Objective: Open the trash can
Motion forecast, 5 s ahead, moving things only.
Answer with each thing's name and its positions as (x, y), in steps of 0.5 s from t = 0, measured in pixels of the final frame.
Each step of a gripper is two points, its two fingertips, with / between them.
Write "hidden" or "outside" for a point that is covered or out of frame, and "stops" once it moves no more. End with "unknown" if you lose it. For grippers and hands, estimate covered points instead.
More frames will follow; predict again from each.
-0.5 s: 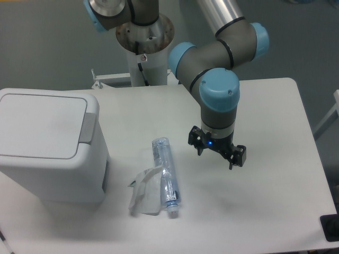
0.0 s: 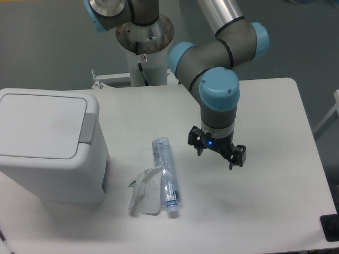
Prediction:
white trash can lid: (41, 126) (41, 126) (41, 126) (41, 126) (41, 126) (41, 126) (41, 126) (41, 126) (14, 104) (3, 106) (3, 108)
gripper: (230, 167)/(201, 155) (227, 169)/(197, 157) (214, 165)/(181, 156) (188, 158)/(152, 152) (158, 152)/(117, 147) (142, 136)/(101, 132) (132, 139)/(93, 134) (131, 138)/(91, 133) (131, 139)/(92, 134) (131, 139)/(92, 134) (139, 146)/(99, 141)

